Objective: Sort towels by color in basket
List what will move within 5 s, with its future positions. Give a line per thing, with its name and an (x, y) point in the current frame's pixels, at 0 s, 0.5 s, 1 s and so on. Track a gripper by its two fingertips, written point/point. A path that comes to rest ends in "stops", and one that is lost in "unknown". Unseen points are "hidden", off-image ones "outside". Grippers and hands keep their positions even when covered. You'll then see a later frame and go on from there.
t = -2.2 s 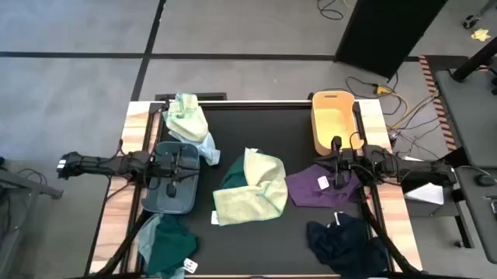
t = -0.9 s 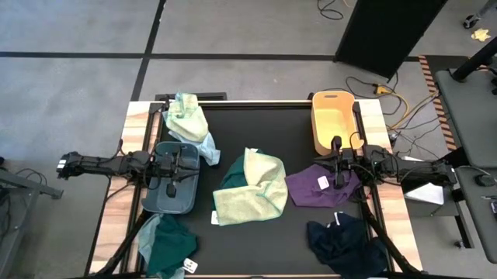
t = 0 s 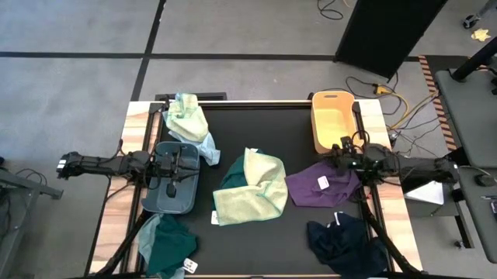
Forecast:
purple towel: (323, 185) (323, 185) (323, 185) (323, 185) (311, 171) (295, 152) (337, 119) (335, 121) (332, 124) (331, 128) (331, 129)
right gripper: (321, 157)/(321, 160) (313, 169)/(315, 178) (313, 178)/(317, 192) (319, 181)/(323, 191) (310, 171)/(312, 177) (297, 155)/(297, 159) (328, 122)/(327, 125) (333, 124)/(332, 127) (332, 122)/(331, 126) (331, 118)/(327, 128) (313, 142)/(313, 154)

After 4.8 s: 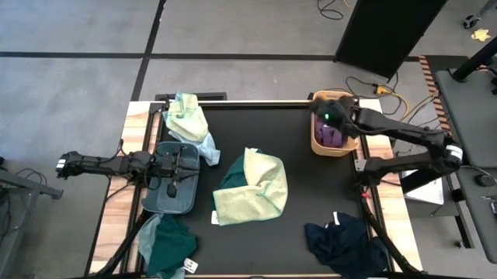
navy towel: (346, 245) (346, 245) (346, 245) (344, 243) (339, 236) (310, 222) (324, 166) (339, 109) (324, 105) (315, 103) (320, 107)
left gripper: (199, 172)/(199, 170) (199, 172)/(199, 170) (199, 172)/(199, 170) (199, 172)/(199, 170) (196, 159)/(196, 157) (195, 160)/(195, 157) (196, 151)/(196, 149) (197, 142)/(197, 140) (207, 141)/(207, 139) (212, 141)/(212, 139) (213, 140)/(213, 137)
right gripper: (319, 111)/(315, 122) (302, 203)/(309, 216) (332, 240)/(344, 253) (334, 243)/(339, 249) (328, 238)/(331, 240) (298, 215)/(301, 219) (314, 168)/(314, 171) (329, 120)/(328, 123) (318, 106)/(316, 109) (311, 104)/(310, 107) (315, 109)/(313, 112)

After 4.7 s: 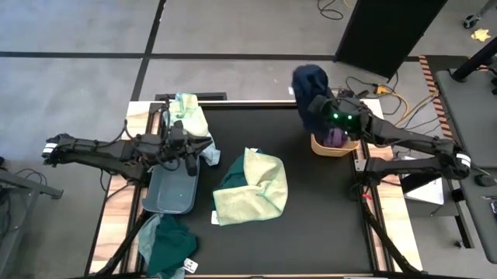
navy towel: (314, 101) (325, 112) (333, 121) (332, 123) (332, 119) stops
left gripper: (213, 141)/(213, 139) (212, 139)/(212, 137) (212, 137)/(212, 135) (213, 138)/(213, 136) (215, 144)/(215, 141) (214, 150)/(214, 148) (214, 154)/(214, 152) (216, 155)/(215, 152) (215, 160)/(215, 155) (220, 175)/(219, 168) (236, 192)/(235, 184)
right gripper: (311, 104)/(309, 107) (318, 113)/(316, 116) (324, 121)/(323, 124) (327, 124)/(326, 127) (326, 121)/(323, 128) (320, 114)/(317, 126) (324, 115)/(321, 126) (326, 114)/(322, 124) (311, 123)/(309, 137) (288, 152)/(286, 168) (276, 170)/(269, 184)

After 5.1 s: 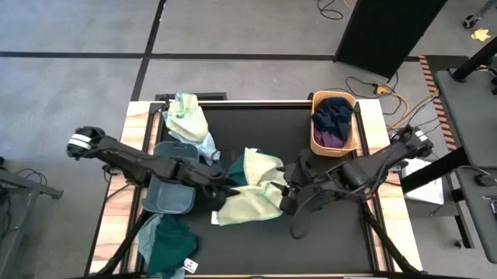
pale yellow towel: (255, 191) (255, 191) (255, 190) (255, 183) (235, 170) (185, 165) (167, 167) (161, 173) (170, 179) (173, 183) (173, 183)
left gripper: (240, 192)/(239, 184) (249, 189)/(249, 176) (257, 184)/(257, 171) (254, 174)/(254, 171) (228, 164)/(228, 162) (178, 159)/(178, 156) (157, 157)/(157, 154) (153, 165)/(153, 162) (173, 175)/(174, 172) (178, 185)/(179, 181) (180, 183)/(182, 177)
right gripper: (276, 168)/(270, 183) (298, 196)/(295, 212) (317, 216)/(317, 234) (325, 205)/(322, 222) (336, 189)/(323, 207) (335, 187)/(321, 204) (332, 181)/(319, 196) (328, 170)/(318, 184) (322, 160)/(311, 175) stops

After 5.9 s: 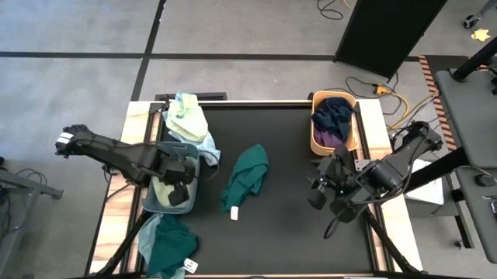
pale yellow towel: (187, 119) (187, 119) (187, 119) (187, 119) (187, 119) (188, 116) (193, 108) (195, 148) (158, 145) (171, 153) (170, 162)
left gripper: (185, 181)/(189, 168) (189, 144)/(185, 133) (192, 115)/(181, 106) (190, 119)/(177, 111) (187, 118)/(182, 115) (187, 114)/(185, 112) (190, 102)/(189, 99) (171, 126)/(171, 123) (148, 126)/(148, 123) (160, 123)/(160, 121) (158, 147)/(159, 145)
right gripper: (316, 161)/(308, 178) (316, 159)/(310, 177) (316, 156)/(311, 173) (313, 150)/(306, 164) stops

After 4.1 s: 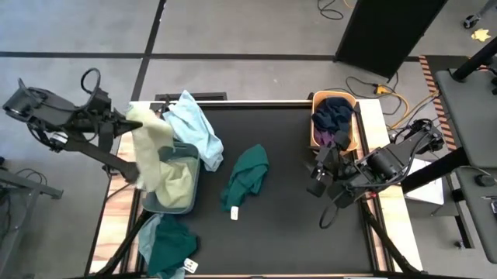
pale yellow towel: (151, 144) (175, 155) (169, 164) (171, 177) stops
light blue towel: (194, 130) (194, 130) (194, 130) (194, 130) (194, 130) (194, 130) (194, 130) (194, 130) (194, 130) (195, 130) (210, 136)
left gripper: (143, 126)/(143, 123) (164, 122)/(164, 120) (157, 153)/(158, 151) (170, 172)/(171, 170) (179, 184)/(180, 181) (183, 179)/(184, 172) (187, 174)/(188, 164) (193, 164)/(194, 150) (205, 141)/(202, 124) (205, 143)/(203, 131) (211, 142)/(211, 139)

